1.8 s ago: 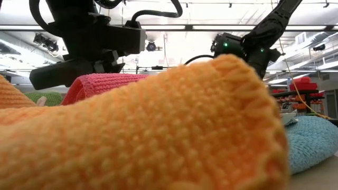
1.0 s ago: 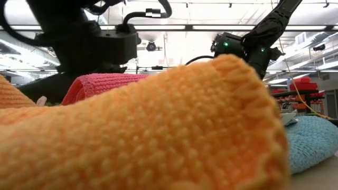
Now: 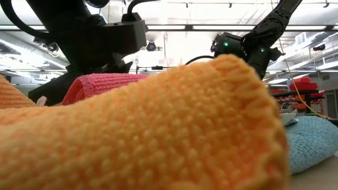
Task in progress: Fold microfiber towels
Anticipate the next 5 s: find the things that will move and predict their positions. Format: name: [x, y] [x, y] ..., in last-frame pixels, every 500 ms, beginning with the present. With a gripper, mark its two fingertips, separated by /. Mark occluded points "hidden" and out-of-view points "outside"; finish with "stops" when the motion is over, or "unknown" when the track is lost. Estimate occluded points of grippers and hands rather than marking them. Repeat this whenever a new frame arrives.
robot's left gripper: [131, 112]/[126, 118] [132, 108]/[132, 108] [129, 104]/[128, 104] [125, 93]/[115, 98] [111, 117]/[107, 127] [98, 118]/[94, 126] [99, 106]/[93, 113] [108, 105]/[90, 115] [111, 116]/[89, 124] [110, 121]/[91, 129] [102, 126]/[101, 127]
robot's right gripper: [231, 127]/[231, 127] [231, 127]/[231, 127] [230, 127]/[230, 127] [231, 127]/[231, 127] [231, 126]/[231, 127] [250, 119]/[250, 121] [208, 91]/[208, 94] [195, 98]/[194, 100] [196, 99]/[194, 101] [195, 99]/[194, 101] [190, 87]/[189, 90]

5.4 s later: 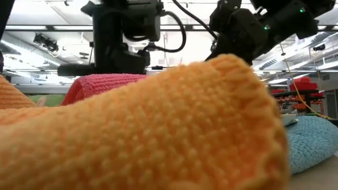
robot's left gripper: [112, 112]/[112, 113] [126, 101]/[125, 101] [102, 118]/[102, 118] [94, 121]/[92, 121] [113, 100]/[102, 105] [131, 108]/[124, 110] [119, 117]/[114, 120] [142, 111]/[139, 115] [131, 114]/[127, 115] [135, 120]/[133, 122] [151, 117]/[149, 119]
robot's right gripper: [194, 79]/[194, 82] [163, 80]/[170, 81] [171, 104]/[176, 100] [187, 105]/[191, 100] [215, 103]/[217, 101] [199, 108]/[201, 107] [189, 125]/[191, 123] [203, 126]/[207, 126] [203, 112]/[205, 112] [213, 126]/[214, 123] [230, 124]/[233, 123]

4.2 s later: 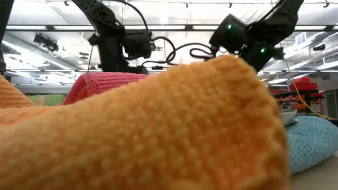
blue microfiber towel: hidden hidden hidden hidden hidden hidden hidden hidden hidden [283, 112] [301, 105]
robot's left gripper: [126, 119]/[122, 120] [145, 121]/[143, 123] [155, 111]/[153, 112] [162, 108]/[158, 112] [163, 106]/[161, 109] [161, 108]/[160, 111] [162, 107]/[161, 110] [162, 107]/[161, 110] [163, 106]/[162, 109] [170, 101]/[170, 104] [177, 95]/[178, 97]
robot's right gripper: [204, 119]/[205, 116] [220, 126]/[222, 125] [228, 110]/[230, 109] [240, 113]/[236, 111] [239, 121]/[227, 114] [234, 129]/[219, 118] [237, 132]/[221, 122] [229, 131]/[221, 126] [235, 125]/[234, 125] [275, 107]/[274, 107] [306, 94]/[306, 94]

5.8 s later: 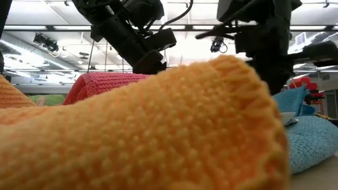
blue microfiber towel: [286, 107] [275, 116] [276, 114] [267, 110] hidden hidden hidden hidden hidden hidden hidden
robot's right gripper: [265, 109]/[265, 109] [257, 125]/[256, 124] [258, 117]/[247, 117] [262, 103]/[251, 102] [252, 99]/[240, 98] [254, 116]/[245, 113] [253, 114]/[246, 115] [251, 106]/[245, 110] [256, 109]/[247, 116] [255, 115]/[248, 120] [254, 118]/[253, 118]

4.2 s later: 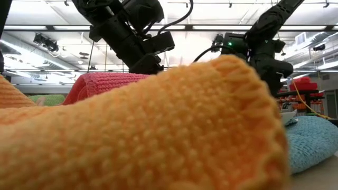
robot's right gripper: [260, 114]/[250, 121] [253, 116]/[249, 120] [250, 115]/[250, 115] [238, 104]/[238, 105] [231, 105]/[231, 106] [224, 107]/[224, 107] [224, 108]/[224, 108] [224, 120]/[224, 120] [221, 118]/[222, 120] [213, 98]/[214, 99] [205, 88]/[204, 90]

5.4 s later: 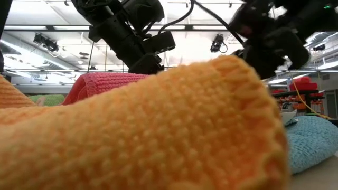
robot's left gripper: [175, 99]/[175, 100] [175, 98]/[176, 100] [175, 98]/[176, 100] [175, 98]/[176, 100] [175, 98]/[176, 100] [175, 98]/[176, 100] [172, 126]/[171, 130] [173, 128]/[172, 132] [166, 124]/[165, 128] [167, 121]/[167, 125] [167, 121]/[167, 124]
robot's right gripper: [221, 90]/[217, 89] [211, 97]/[207, 92] [216, 125]/[211, 110] [215, 122]/[213, 112] [216, 121]/[215, 118] [203, 102]/[204, 101] [202, 104]/[203, 103] [189, 95]/[191, 95] [191, 112]/[192, 111] [185, 107]/[187, 107] [183, 107]/[184, 106]

